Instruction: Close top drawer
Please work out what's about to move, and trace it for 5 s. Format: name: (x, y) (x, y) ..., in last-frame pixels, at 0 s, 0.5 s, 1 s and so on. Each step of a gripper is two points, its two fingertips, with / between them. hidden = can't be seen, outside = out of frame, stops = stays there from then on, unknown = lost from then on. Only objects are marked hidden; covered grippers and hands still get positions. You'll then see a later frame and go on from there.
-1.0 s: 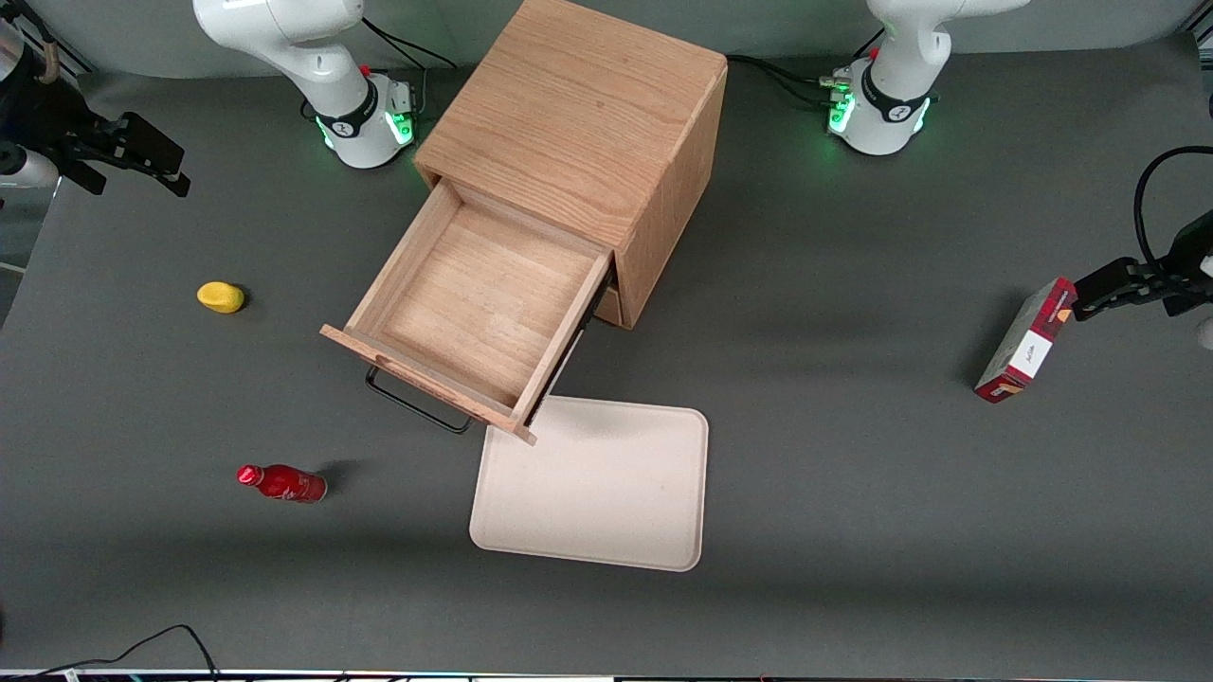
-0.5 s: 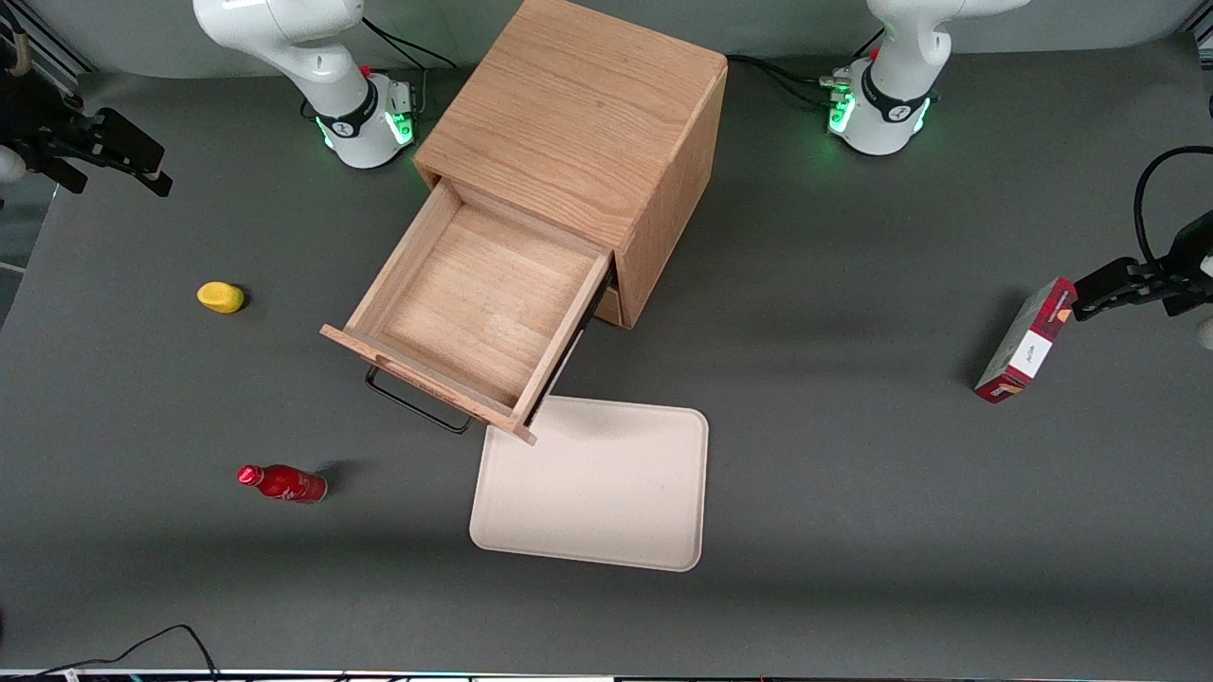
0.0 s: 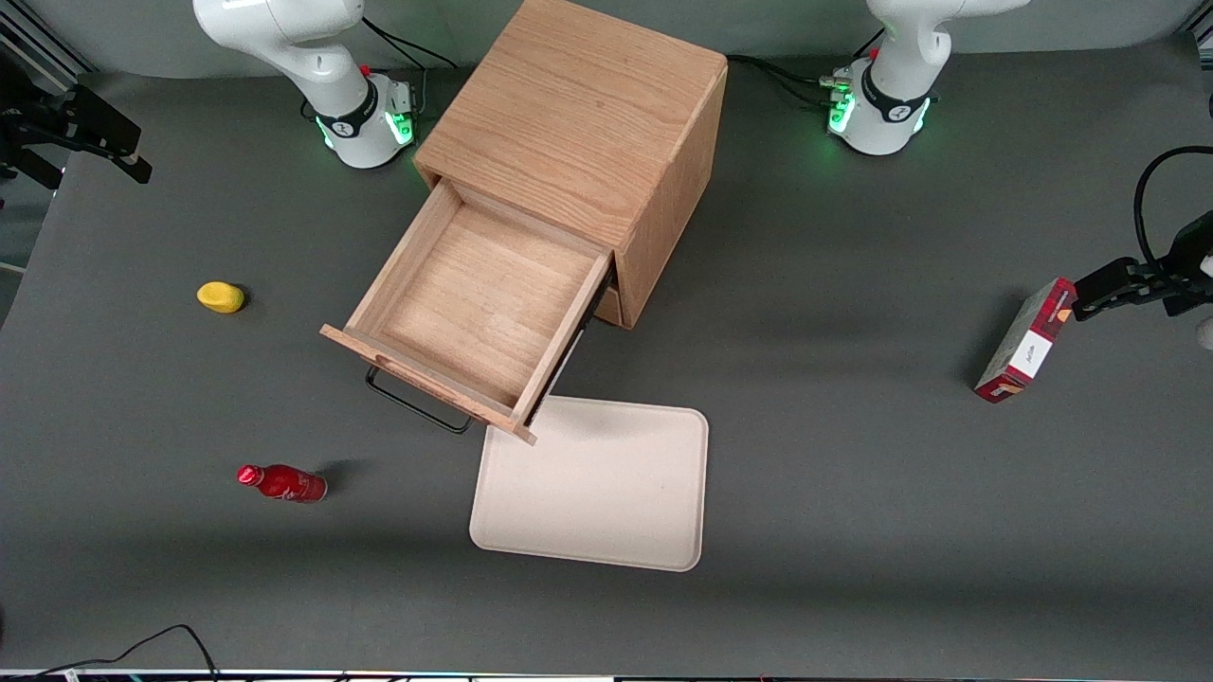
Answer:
wooden top drawer with black handle: (478, 307) (478, 307) (478, 307) (478, 307) (478, 307) (478, 307) (478, 307) (483, 297) (498, 271) (518, 239) (536, 209)
gripper: (66, 184)/(147, 178) (92, 243)/(173, 204) (230, 369)/(291, 308) (318, 415)/(360, 355) (353, 436)/(389, 380) (367, 445)/(401, 392) (384, 442)/(415, 391) (390, 434)/(422, 388) (400, 400)/(434, 357) (414, 354)/(448, 313) (434, 326)/(468, 288)

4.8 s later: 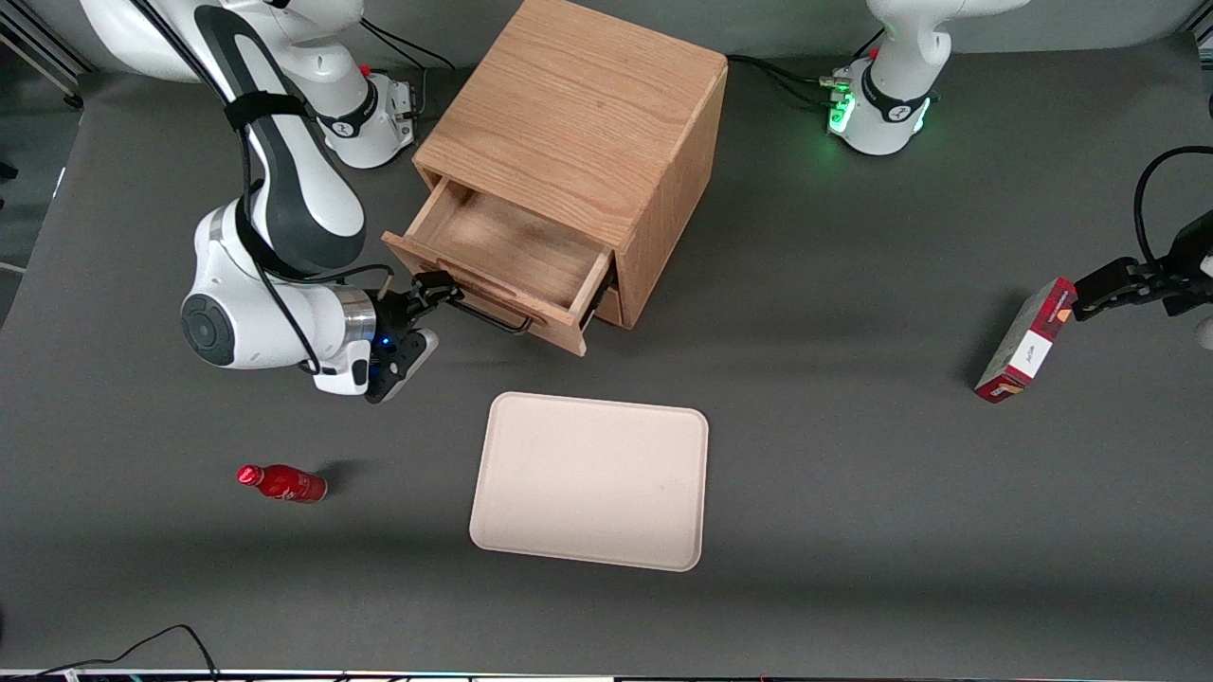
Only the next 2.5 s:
wooden top drawer with black handle: (531, 218) (545, 194) (557, 175) (564, 162) stops
gripper: (427, 333)/(460, 294) (455, 314)/(492, 276) (470, 296)/(508, 260) (475, 267)/(513, 234) (466, 267)/(508, 232) (334, 164)/(406, 137)

